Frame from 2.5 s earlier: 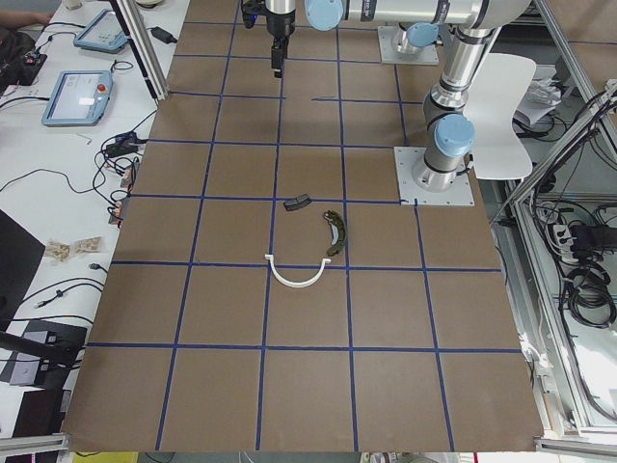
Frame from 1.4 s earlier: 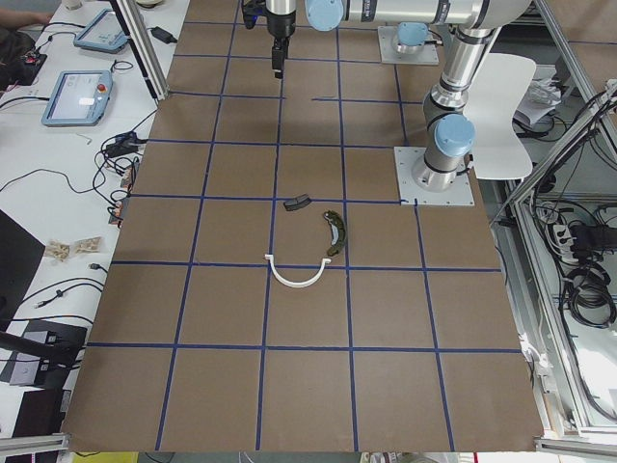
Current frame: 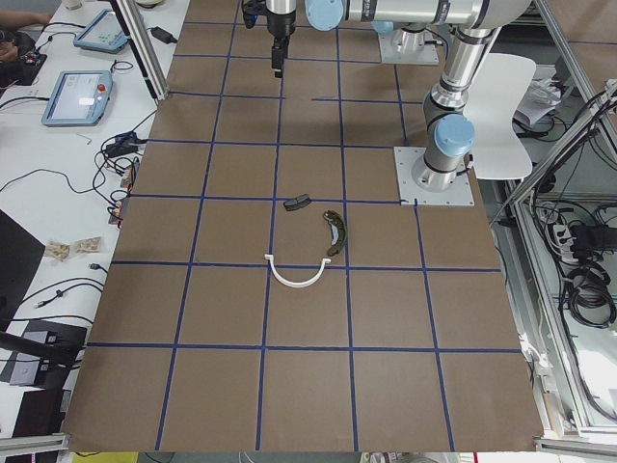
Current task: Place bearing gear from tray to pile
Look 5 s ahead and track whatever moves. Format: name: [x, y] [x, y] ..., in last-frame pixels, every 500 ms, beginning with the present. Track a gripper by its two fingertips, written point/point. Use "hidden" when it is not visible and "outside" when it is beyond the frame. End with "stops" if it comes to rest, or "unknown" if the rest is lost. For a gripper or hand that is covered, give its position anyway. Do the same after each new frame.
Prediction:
small black bearing gear: hidden hidden hidden hidden hidden hidden hidden hidden hidden [288, 75] [286, 89]
robot's right gripper: outside outside outside outside outside outside outside outside [298, 22]/[299, 21] [287, 73]/[290, 71] [286, 88]/[291, 85]

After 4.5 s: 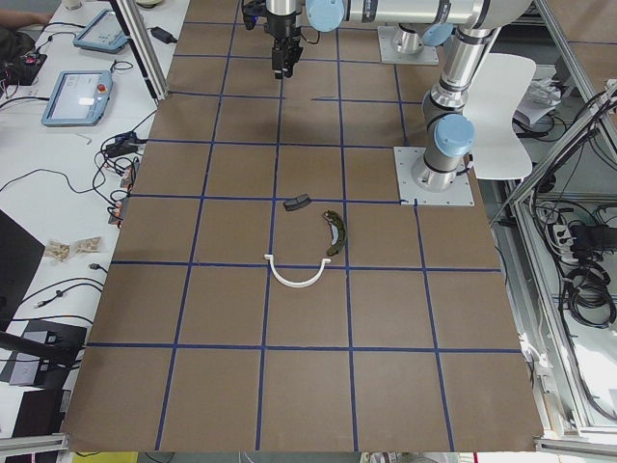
small black bearing gear: [288, 75] [286, 89] [283, 101] [283, 101] [283, 101] [283, 101] [283, 101] [283, 101] [276, 117] [268, 135] [276, 171]
robot's left gripper: [280, 79]/[284, 61] [280, 79]/[285, 61] [280, 81]/[284, 62] [276, 80]/[277, 62] [280, 89]/[280, 74] [282, 104]/[281, 89] [285, 109]/[285, 97] [281, 104]/[281, 101] [273, 104]/[274, 100] [267, 134]/[269, 130] [277, 187]/[279, 181]
robot's right gripper: [287, 73]/[290, 71] [286, 88]/[291, 85] [280, 66]/[292, 56] [291, 8]/outside outside outside outside outside outside outside outside

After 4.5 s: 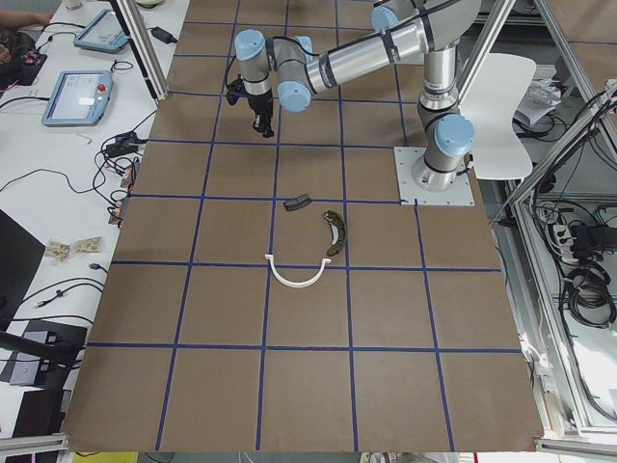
small black bearing gear: [268, 135] [276, 171] [284, 208] [286, 218] stops
robot's left gripper: [267, 134]/[269, 130] [277, 187]/[279, 181] [287, 213]/[289, 208] [284, 219]/[288, 207] [283, 217]/[288, 198] [283, 212]/[288, 192] [281, 208]/[286, 187] [279, 208]/[285, 185] [273, 176]/[278, 155] [277, 144]/[280, 125] [288, 109]/[286, 91]
robot's right gripper: outside outside outside outside outside [286, 8]/[289, 4] [280, 62]/[284, 59] [283, 87]/[286, 84] [278, 87]/[286, 80] [266, 54]/[276, 43] [271, 12]/outside

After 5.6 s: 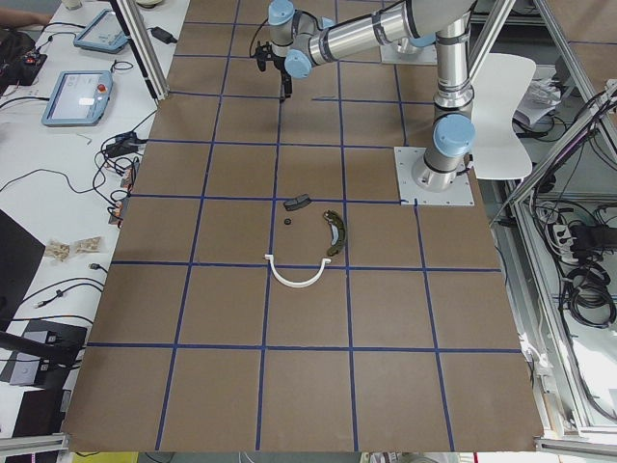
small black bearing gear: [282, 99] [282, 99] [282, 99] [282, 99] [272, 96] [280, 141] [289, 192] [287, 211] [279, 218] [277, 224] [279, 227]
robot's left gripper: [288, 96]/[285, 79] [288, 104]/[285, 89] [283, 104]/[282, 92] [282, 101]/[281, 97] [272, 98]/[271, 94] [271, 129]/[272, 124] [290, 185]/[290, 179] [294, 228]/[295, 222] [282, 222]/[283, 216] stops

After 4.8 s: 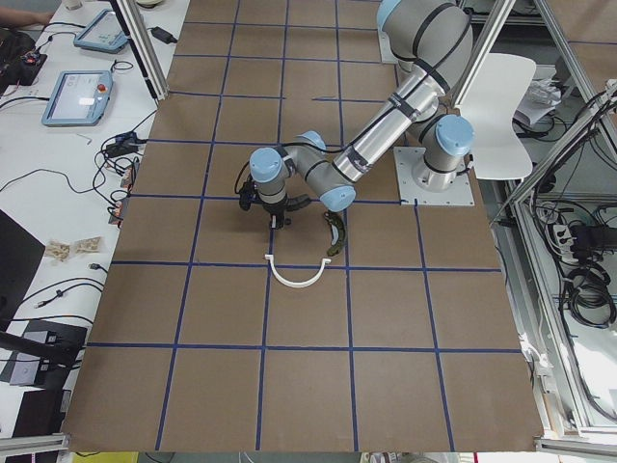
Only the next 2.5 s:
robot's left gripper: [281, 226]/[282, 219] [283, 229]/[284, 223] [280, 228]/[282, 215] [262, 167]/[266, 147] [263, 93]/[266, 75] [271, 69]/[276, 51]

